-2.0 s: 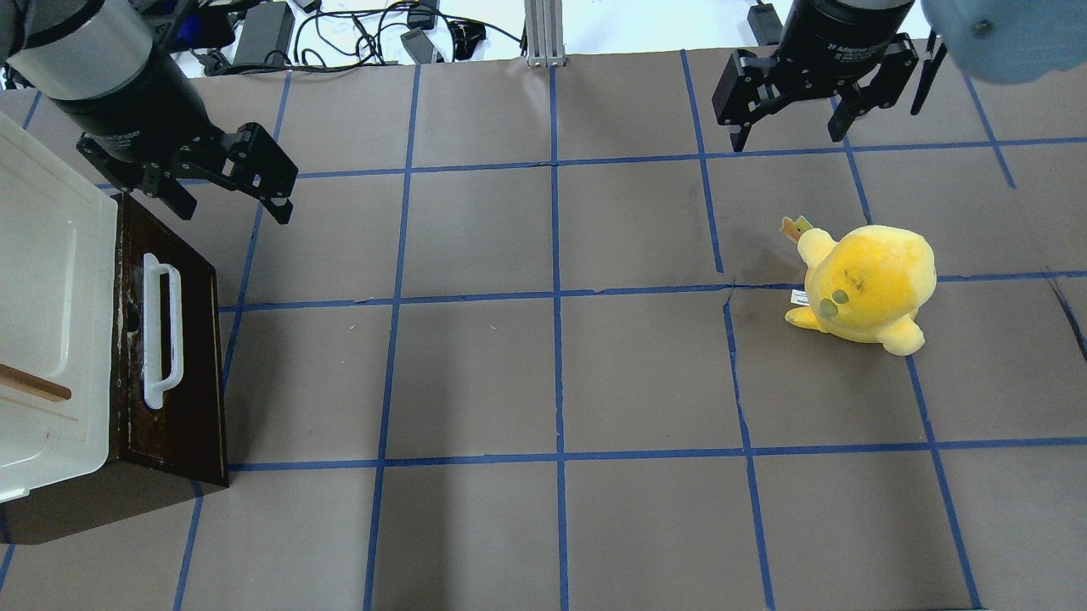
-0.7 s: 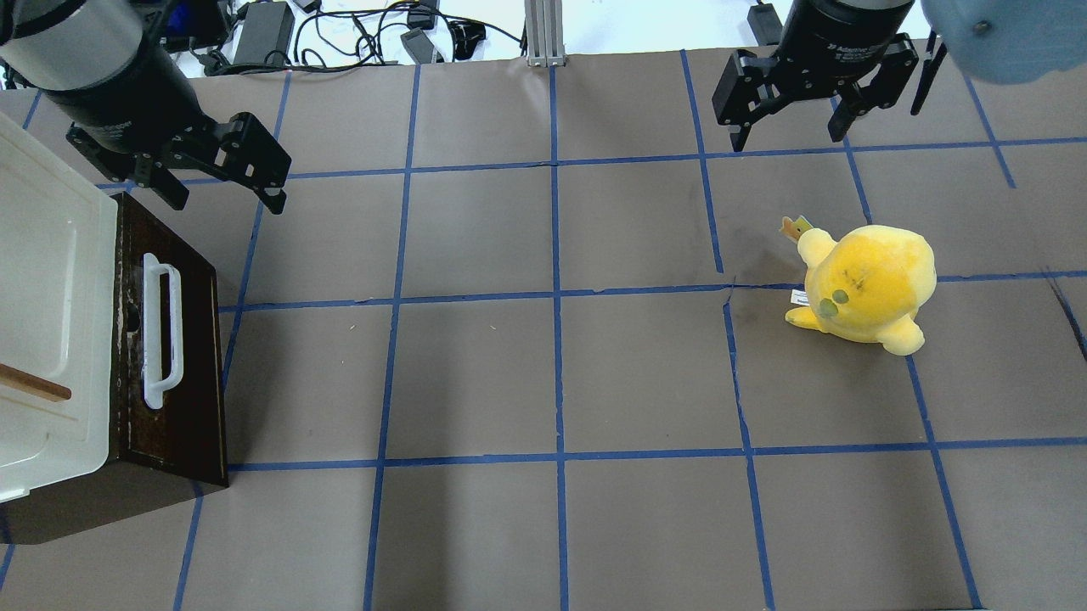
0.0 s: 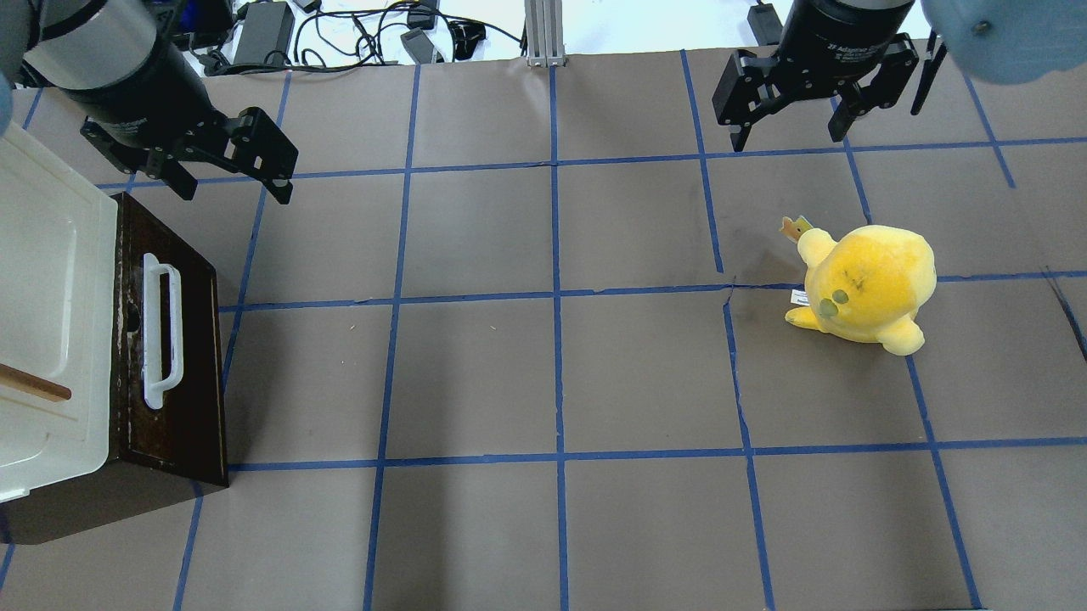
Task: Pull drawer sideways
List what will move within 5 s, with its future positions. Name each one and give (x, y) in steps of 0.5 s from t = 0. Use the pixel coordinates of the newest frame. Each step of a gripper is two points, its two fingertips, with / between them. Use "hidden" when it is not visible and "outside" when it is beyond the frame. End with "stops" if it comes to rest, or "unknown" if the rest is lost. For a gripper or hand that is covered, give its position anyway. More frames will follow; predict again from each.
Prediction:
robot's left gripper: (199, 196)/(287, 197) (174, 230)/(264, 228) (194, 265)/(276, 257) (167, 279)/(245, 278) (172, 291)/(240, 294) (168, 294)/(225, 299) (168, 296)/(219, 301) (174, 301)/(213, 306) (163, 301)/(211, 307) (162, 304)/(207, 310) (166, 308)/(202, 313)

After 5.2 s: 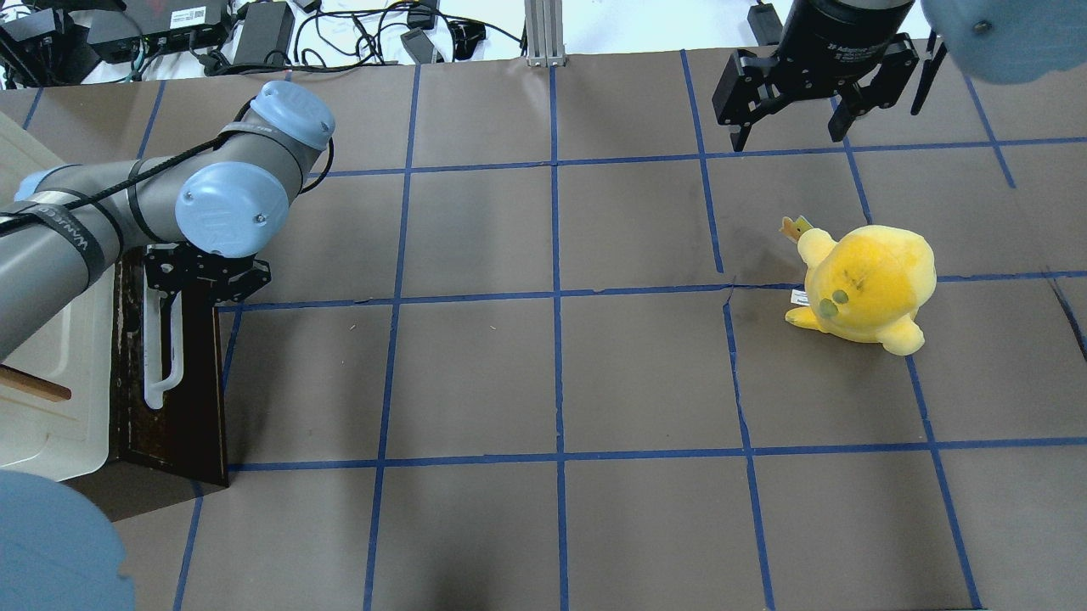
dark wooden drawer with white handle: (149, 334) (149, 334) (149, 334) (149, 334) (149, 334) (149, 334) (152, 333) (156, 332) (161, 331) (167, 331) (174, 330)
robot's left gripper: (167, 310)/(202, 315) (167, 313)/(201, 317) (171, 314)/(194, 317) (169, 315)/(192, 318) (162, 316)/(185, 319) (167, 315)/(181, 316) (173, 313)/(186, 314) (180, 308)/(193, 310) (189, 306)/(202, 309) (202, 303)/(215, 305) (219, 299)/(232, 301)

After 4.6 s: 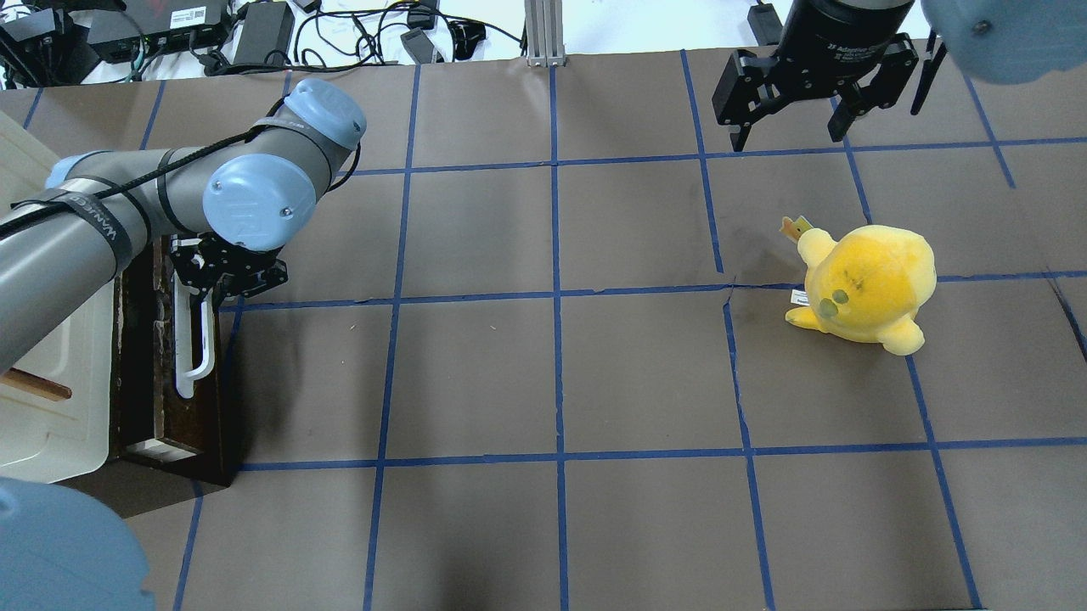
dark wooden drawer with white handle: (168, 331) (176, 330) (183, 330) (190, 329) (196, 328) (201, 327) stops
robot's left gripper: (206, 301)/(219, 303) (221, 299)/(234, 301) (233, 298)/(246, 300) (255, 292)/(267, 295) (267, 291)/(279, 293) (276, 290)/(288, 292) (274, 289)/(285, 291) (253, 274)/(306, 282) (253, 232)/(335, 240) (246, 168)/(339, 171) (229, 173)/(321, 167)

